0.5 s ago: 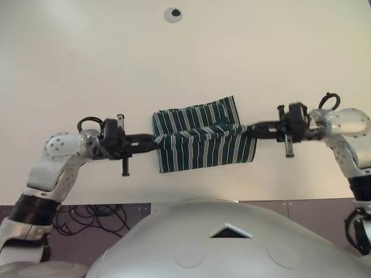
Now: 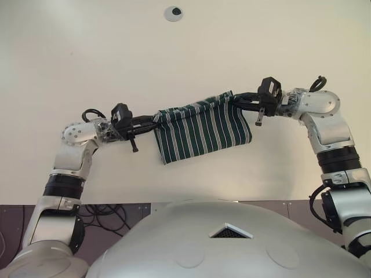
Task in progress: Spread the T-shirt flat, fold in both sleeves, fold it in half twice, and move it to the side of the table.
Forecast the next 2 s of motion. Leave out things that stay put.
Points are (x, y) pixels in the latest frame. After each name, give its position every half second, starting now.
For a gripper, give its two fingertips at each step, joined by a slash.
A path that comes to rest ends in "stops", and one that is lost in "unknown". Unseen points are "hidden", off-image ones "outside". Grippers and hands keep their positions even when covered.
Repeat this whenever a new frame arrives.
green striped T-shirt: (202, 127) (203, 114) (204, 101) (268, 86) (315, 89)
left gripper: (161, 118)/(161, 123) (137, 82)/(141, 85) (113, 45)/(122, 46) (97, 39)/(110, 37) (75, 39)/(91, 36)
right gripper: (232, 97)/(231, 102) (216, 91)/(215, 96) (200, 85)/(198, 90) (266, 46)/(256, 49) (313, 8)/(293, 8)

